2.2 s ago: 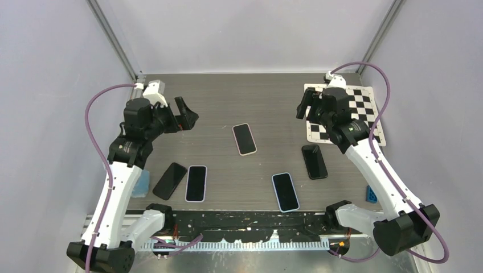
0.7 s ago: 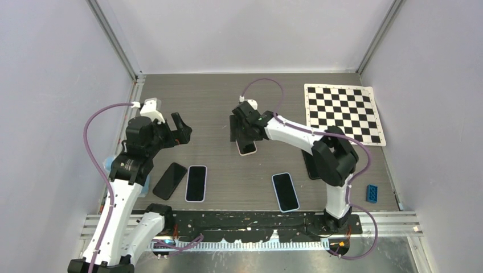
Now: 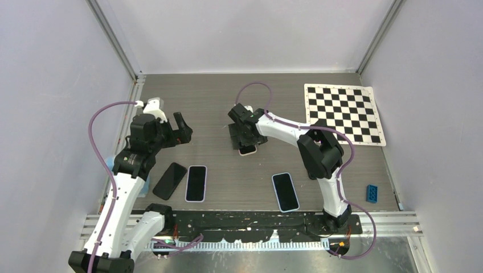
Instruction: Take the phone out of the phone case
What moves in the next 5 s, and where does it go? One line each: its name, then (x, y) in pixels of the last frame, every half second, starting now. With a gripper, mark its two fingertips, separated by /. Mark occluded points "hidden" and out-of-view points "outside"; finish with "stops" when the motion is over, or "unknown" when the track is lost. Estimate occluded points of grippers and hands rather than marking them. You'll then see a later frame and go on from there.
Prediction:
black smartphone: (244, 140) (245, 140) (247, 144) (249, 148) (251, 145) (241, 142) (227, 139) (222, 140) (219, 140) (217, 138) (217, 133)
pale pink phone case: (244, 140) (245, 140) (247, 144) (249, 148) (251, 145) (241, 142) (226, 139) (222, 140) (219, 140) (217, 138) (217, 133)
robot's left gripper: (169, 133)/(191, 129) (168, 133)/(190, 129) (166, 132)/(188, 128) (165, 132)/(187, 127) (170, 131)/(192, 128) (187, 143)/(204, 134) (200, 142)/(214, 131) (207, 134)/(219, 124) (211, 140)/(218, 134) (214, 138)/(216, 136) (216, 126)/(218, 125)
robot's right gripper: (239, 148)/(259, 144) (238, 150)/(256, 146) (242, 157)/(259, 153) (242, 155)/(261, 151) (245, 152)/(261, 149) (235, 142)/(250, 147) (221, 140)/(231, 147) (220, 145)/(231, 148) (214, 145)/(226, 146) (212, 147)/(223, 148) (232, 135)/(242, 139)

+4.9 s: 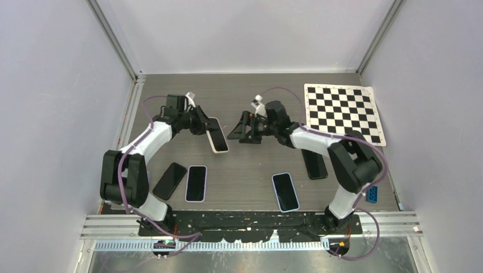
black smartphone: (217, 135) (216, 113) (212, 98) (209, 95) (209, 96) (209, 100) (210, 105) (209, 106) (210, 114) stops
pale pink phone case: (217, 135) (216, 113) (212, 98) (209, 95) (209, 96) (209, 100) (210, 105) (209, 106) (210, 114) stops
robot's left gripper: (216, 128)/(217, 127) (218, 104)/(219, 104) (208, 86)/(208, 85) (206, 87)/(206, 85) (206, 86)/(206, 85) (205, 92)/(206, 90) (206, 98)/(207, 96) (208, 94)/(209, 93) (214, 105)/(215, 106) (215, 104)/(216, 105) (217, 100)/(217, 100)
robot's right gripper: (228, 138)/(239, 141) (234, 129)/(241, 132) (222, 120)/(225, 121) (217, 115)/(217, 116) (217, 116)/(217, 116) (216, 119)/(217, 118) (216, 129)/(221, 125) (234, 135)/(242, 129) (225, 142)/(227, 138) (223, 139)/(223, 139) (225, 133)/(225, 133)

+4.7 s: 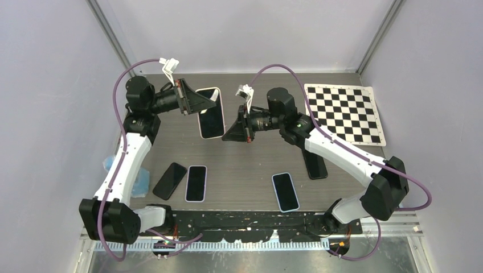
black smartphone: (211, 113) (215, 112) (217, 117) (217, 118) (217, 121) (221, 124) (223, 123) (223, 117) (222, 112) (220, 110) (217, 108)
pale pink phone case: (211, 113) (215, 112) (217, 117) (217, 118) (217, 121) (221, 124) (223, 123) (223, 117) (222, 112) (220, 110) (217, 108)
robot's left gripper: (216, 102)/(217, 103) (218, 100)/(219, 100) (222, 105)/(222, 105) (222, 107)/(222, 107) (223, 110)/(223, 110) (229, 114)/(229, 114) (231, 115)/(231, 113) (229, 108)/(229, 106) (224, 102)/(224, 100) (220, 98)/(220, 96) (216, 99)/(215, 96)
robot's right gripper: (223, 137)/(223, 137) (229, 130)/(229, 130) (235, 139)/(239, 128) (229, 137)/(230, 134) (228, 142)/(228, 140) (231, 146)/(231, 143) (232, 145)/(234, 140) (232, 142)/(237, 133) (232, 124)/(237, 122) (232, 114)/(234, 115) (228, 113)/(229, 115)

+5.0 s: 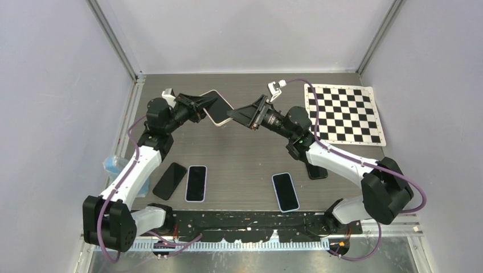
black smartphone: (217, 108) (214, 110) (209, 112) (205, 106) (201, 95) (202, 98) (202, 97) (201, 93) (202, 90) (204, 92) (205, 95)
pale pink phone case: (217, 108) (214, 110) (209, 112) (205, 106) (201, 95) (202, 98) (202, 97) (201, 93) (202, 90) (204, 92) (205, 95)
robot's left gripper: (215, 99)/(215, 96) (210, 102)/(209, 100) (205, 105)/(204, 103) (200, 98)/(199, 96) (199, 87)/(197, 85) (201, 90)/(200, 87) (200, 90)/(199, 87) (196, 87)/(195, 85) (198, 74)/(197, 72) (203, 83)/(202, 81) (203, 85)/(202, 83)
robot's right gripper: (228, 113)/(229, 115) (225, 112)/(227, 114) (222, 112)/(224, 114) (222, 112)/(224, 114) (220, 120)/(223, 122) (222, 102)/(220, 105) (217, 100)/(217, 101) (217, 99)/(217, 99) (225, 120)/(225, 120) (219, 107)/(221, 110) (217, 105)/(218, 106)

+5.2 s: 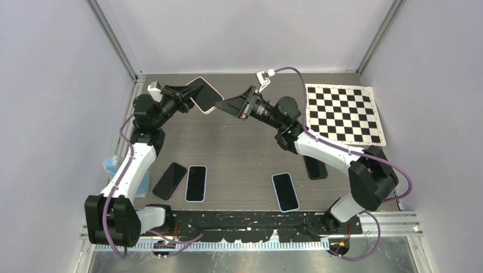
black smartphone: (205, 95) (204, 95) (203, 93) (202, 90) (199, 86) (201, 86) (210, 93) (214, 102) (217, 105) (218, 106) (216, 108)
pale pink phone case: (205, 95) (204, 95) (203, 94) (202, 91) (200, 88) (202, 88) (210, 94) (214, 102) (217, 105) stops
robot's left gripper: (203, 86)/(202, 84) (201, 87)/(200, 85) (201, 87)/(200, 85) (200, 86)/(198, 84) (196, 78)/(195, 75) (198, 76)/(197, 74) (209, 82)/(208, 80) (210, 98)/(211, 87) (194, 116)/(201, 104) (208, 123)/(211, 110) (212, 120)/(213, 111)
robot's right gripper: (216, 104)/(217, 105) (217, 102)/(220, 100) (218, 100)/(223, 98) (216, 99)/(217, 99) (215, 101)/(215, 101) (213, 101)/(214, 103) (209, 103)/(209, 106) (213, 110)/(213, 112) (226, 106)/(226, 107) (220, 112)/(220, 113) (216, 114)/(217, 115)

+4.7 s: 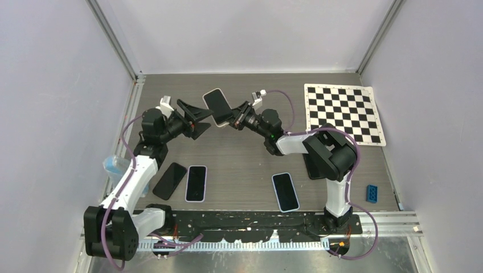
black smartphone: (218, 107) (216, 108) (214, 107) (212, 105) (211, 105) (212, 106) (221, 104) (235, 101) (249, 98) (262, 103) (267, 104)
pale pink phone case: (218, 108) (216, 108) (214, 107) (212, 105) (211, 106) (212, 106) (228, 102) (253, 96) (278, 91) (284, 94) (284, 99)
robot's left gripper: (210, 123)/(212, 111) (212, 122)/(213, 112) (213, 120)/(213, 115) (213, 117)/(213, 113) (213, 114)/(213, 113) (214, 115)/(214, 114) (215, 117)/(215, 116) (217, 117)/(217, 117) (244, 105)/(245, 105) (261, 114)/(261, 114) (265, 111)/(267, 109)
robot's right gripper: (218, 113)/(218, 114) (216, 113)/(216, 114) (215, 113)/(215, 114) (210, 113)/(210, 114) (209, 114)/(209, 115) (211, 114)/(212, 115) (225, 109)/(226, 110) (246, 93)/(248, 94) (288, 88)/(290, 90) (282, 100)/(283, 102) (284, 104)/(288, 109)

